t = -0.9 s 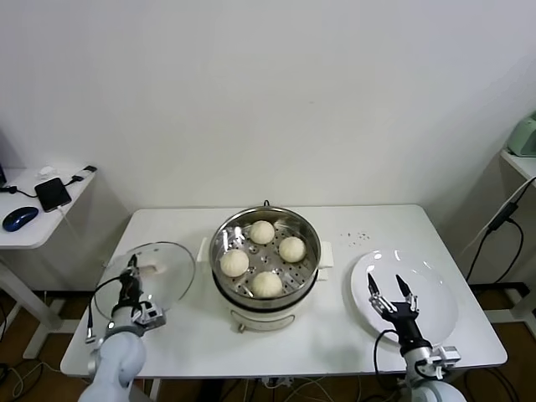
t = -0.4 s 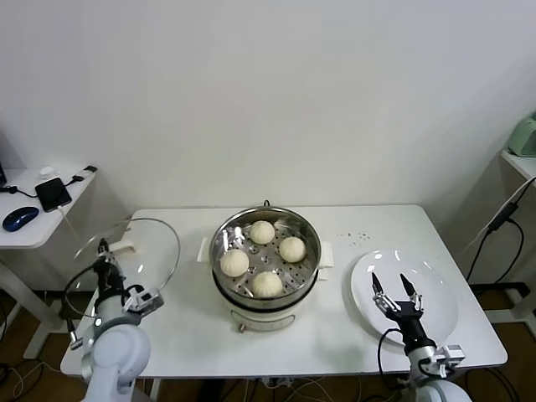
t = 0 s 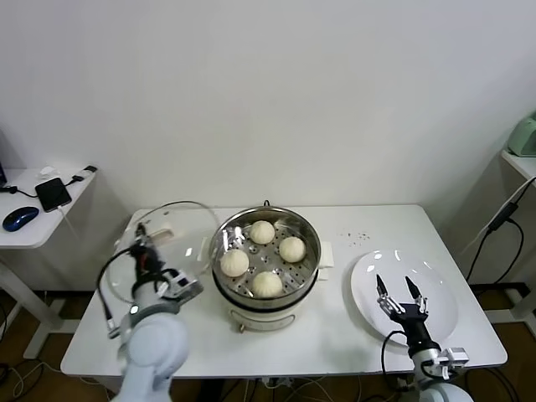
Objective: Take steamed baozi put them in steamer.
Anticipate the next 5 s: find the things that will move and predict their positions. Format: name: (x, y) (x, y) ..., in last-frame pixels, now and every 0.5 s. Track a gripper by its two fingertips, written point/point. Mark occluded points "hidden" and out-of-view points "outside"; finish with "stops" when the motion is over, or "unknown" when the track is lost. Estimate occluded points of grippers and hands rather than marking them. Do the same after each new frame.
glass lid with white handle: (164, 252) (241, 229) (257, 236) (262, 242) (264, 248) (265, 252) stops
robot's left gripper: (127, 228)/(129, 230) (207, 203)/(209, 205) (238, 204)/(239, 207) (250, 213)/(250, 216) (253, 218)/(254, 220) (255, 220)/(255, 222) (254, 220)/(254, 222) (254, 221)/(254, 223) (254, 221)/(255, 226) (253, 216)/(257, 235) (248, 220)/(254, 244)
robot's right gripper: (408, 279)/(379, 276) (408, 282)/(379, 279) (404, 283)/(375, 280) (402, 284)/(373, 281) (401, 284)/(372, 280) (400, 284)/(372, 281) stops

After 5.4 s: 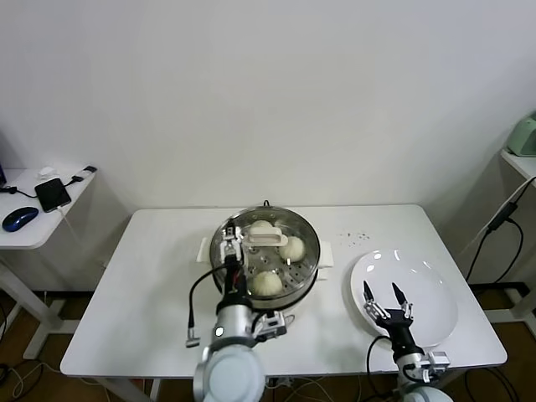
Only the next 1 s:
robot's left gripper: (234, 221)/(242, 245) (187, 225)/(206, 246) (145, 255)/(181, 265)
robot's right gripper: (396, 285)/(367, 282) (395, 290)/(366, 288) (396, 297)/(366, 295)

